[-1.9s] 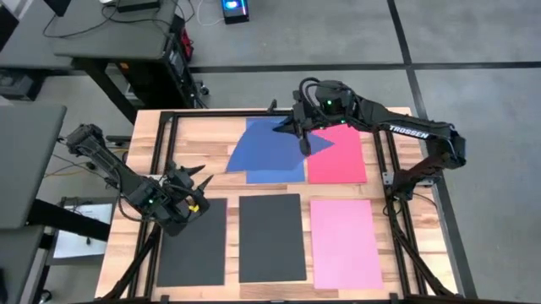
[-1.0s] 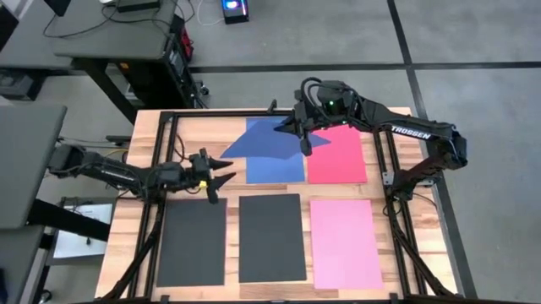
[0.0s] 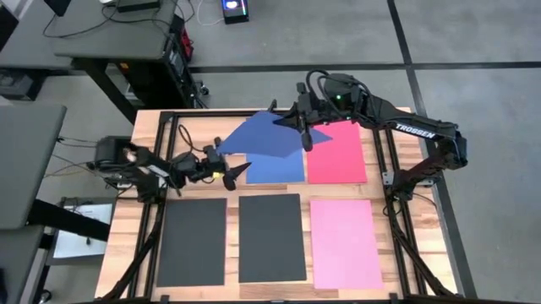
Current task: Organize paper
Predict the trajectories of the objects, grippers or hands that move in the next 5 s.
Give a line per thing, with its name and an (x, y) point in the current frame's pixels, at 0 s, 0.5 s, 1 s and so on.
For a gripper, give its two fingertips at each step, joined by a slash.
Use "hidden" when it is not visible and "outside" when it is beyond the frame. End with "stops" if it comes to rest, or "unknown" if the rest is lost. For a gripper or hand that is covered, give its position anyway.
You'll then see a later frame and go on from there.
blue paper sheet: (273, 137) (274, 138) (278, 133) (275, 134) (272, 137) (269, 140) (273, 146) (274, 149) (275, 152) (275, 155) (274, 157)
blue paper sheet: (275, 150) (275, 150) (275, 150) (275, 150) (275, 150) (275, 150) (275, 151) (274, 157) (274, 159) stops
robot's left gripper: (246, 148)/(250, 163) (268, 146)/(271, 161) (263, 141)/(267, 148) (271, 147)/(272, 151) (268, 150)/(268, 150) (249, 149)/(249, 149) (252, 152)/(252, 152) (253, 151)/(253, 151) (253, 159)/(253, 159) stops
robot's right gripper: (273, 122)/(273, 122) (274, 123)/(274, 123) (280, 117)/(280, 117) (280, 116)/(280, 116) (288, 114)/(288, 114) (293, 123)/(293, 123) (295, 128)/(295, 128) (293, 129)/(293, 129) (291, 148)/(291, 148) (294, 145)/(294, 145) (298, 142)/(298, 142)

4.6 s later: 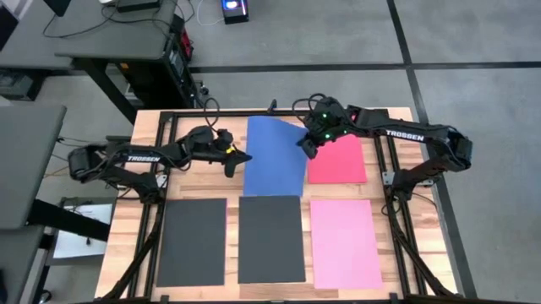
blue paper sheet: (276, 155) (274, 158) (272, 160) (270, 161) (270, 161) (270, 161) (270, 161) (269, 165) stops
black paper sheet: (270, 239) (269, 243) (267, 247) stops
robot's right gripper: (297, 145)/(297, 145) (298, 141)/(298, 141) (293, 150)/(293, 150) (290, 149)/(290, 149) (290, 151)/(292, 148) (298, 149)/(303, 142) (299, 163)/(303, 154) (295, 173)/(298, 165) (303, 175)/(305, 170) (300, 177)/(301, 176) (299, 177)/(299, 177)

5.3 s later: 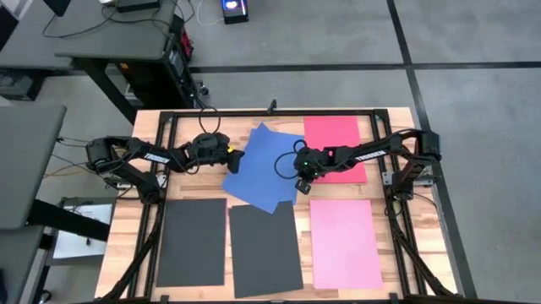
robot's left gripper: (245, 153)/(245, 153) (246, 151)/(250, 156) (241, 160)/(243, 168) (252, 193)/(250, 202) (264, 198)/(260, 207) (272, 205)/(267, 214) (275, 205)/(270, 214) (277, 204)/(273, 212) (285, 196)/(281, 205) (289, 194)/(286, 203) (281, 193)/(277, 202)

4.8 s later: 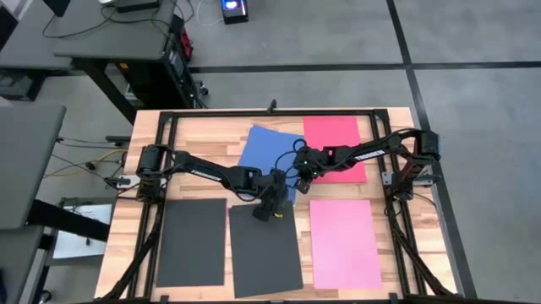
robot's left gripper: (284, 193)/(281, 202) (280, 192)/(277, 201) (276, 196)/(273, 205) (271, 191)/(269, 200) (272, 193)/(270, 202) (278, 193)/(275, 202) (280, 191)/(277, 200) (279, 192)/(276, 200) (279, 193)/(276, 202) (283, 192)/(280, 200) (283, 190)/(281, 198)
robot's right gripper: (298, 175)/(298, 175) (296, 163)/(296, 163) (294, 182)/(294, 182) (296, 183)/(296, 183) (299, 186)/(299, 186) (299, 186)/(299, 186) (298, 186)/(298, 186) (298, 186)/(298, 186) (298, 186)/(298, 186) (298, 185)/(298, 185) (298, 190)/(298, 190)

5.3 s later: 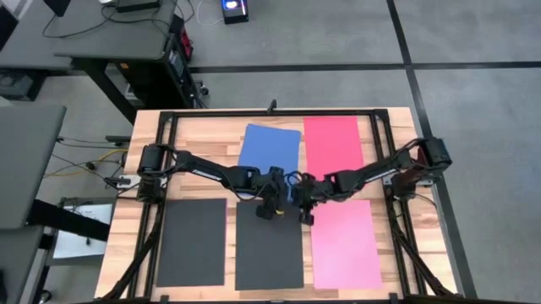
robot's left gripper: (284, 190)/(282, 199) (284, 185)/(282, 194) (276, 184)/(275, 192) (276, 184)/(274, 193) (276, 184)/(274, 193) (280, 189)/(278, 198) (291, 177)/(289, 186) (296, 186)/(293, 194) (288, 186)/(286, 194) (284, 190)/(281, 198) (285, 194)/(282, 202)
robot's right gripper: (292, 205)/(292, 205) (292, 209)/(292, 209) (289, 214)/(289, 214) (288, 221)/(288, 221) (287, 221)/(287, 221) (298, 188)/(298, 188) (298, 170)/(298, 170) (310, 171)/(310, 171) (306, 172)/(306, 172) (306, 179)/(306, 179) (299, 184)/(299, 184)

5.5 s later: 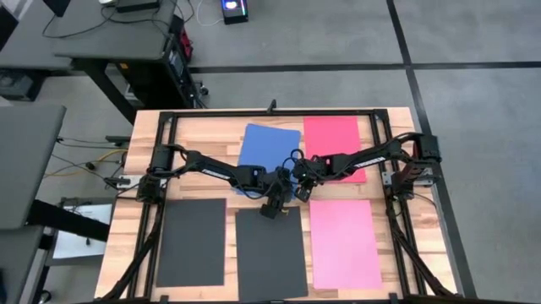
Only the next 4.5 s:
robot's left gripper: (290, 190)/(287, 198) (294, 188)/(292, 196) (296, 188)/(294, 196) (287, 188)/(285, 196) (270, 183)/(269, 191) (250, 163)/(250, 171) (245, 160)/(246, 168) (235, 161)/(236, 169) (234, 166)/(235, 174) (237, 167)/(238, 175)

